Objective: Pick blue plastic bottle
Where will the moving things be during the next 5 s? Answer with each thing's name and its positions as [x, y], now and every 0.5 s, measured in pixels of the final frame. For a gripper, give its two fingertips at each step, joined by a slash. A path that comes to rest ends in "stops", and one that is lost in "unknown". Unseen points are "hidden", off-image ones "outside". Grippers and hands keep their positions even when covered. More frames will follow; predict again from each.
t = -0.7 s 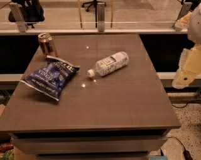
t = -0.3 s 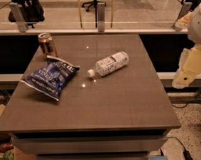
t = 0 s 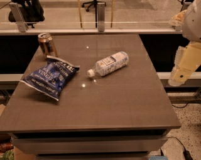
clear plastic bottle with blue label: [110, 64] [110, 64] [110, 64] [110, 64] [110, 64] [110, 64] [110, 64] [110, 64] [112, 66] [114, 67] [117, 64]
robot gripper: [174, 84]/[170, 23] [163, 79]/[153, 20] [153, 77]/[136, 22] [143, 76]/[120, 27] [134, 77]/[106, 36] [130, 75]/[101, 41] [128, 76]/[99, 46] [127, 77]/[102, 51] [124, 77]/[108, 58] [123, 74]/[113, 61] [125, 71]/[116, 58]

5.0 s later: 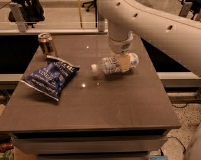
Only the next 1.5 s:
clear plastic bottle with blue label: [117, 64] [117, 57] [117, 50] [117, 45]
robot gripper: [125, 71]/[116, 58] [125, 65]/[116, 51] [126, 59]/[117, 44] [126, 54]/[117, 39]

